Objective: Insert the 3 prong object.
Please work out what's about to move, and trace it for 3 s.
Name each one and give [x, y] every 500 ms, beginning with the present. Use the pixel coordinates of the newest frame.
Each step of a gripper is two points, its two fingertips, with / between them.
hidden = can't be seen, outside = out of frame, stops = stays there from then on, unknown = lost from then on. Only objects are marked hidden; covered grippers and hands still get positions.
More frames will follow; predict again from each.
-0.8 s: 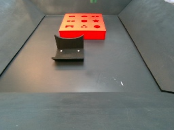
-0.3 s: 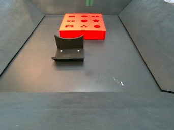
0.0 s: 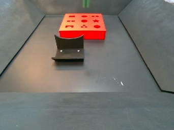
green three-prong peg: [86, 3] [81, 4] [84, 7] [84, 9] [84, 11] [84, 15] [84, 17]
robot gripper: outside outside outside outside [80, 1]/[90, 3] [79, 6]/[89, 8] [79, 10]/[89, 12]

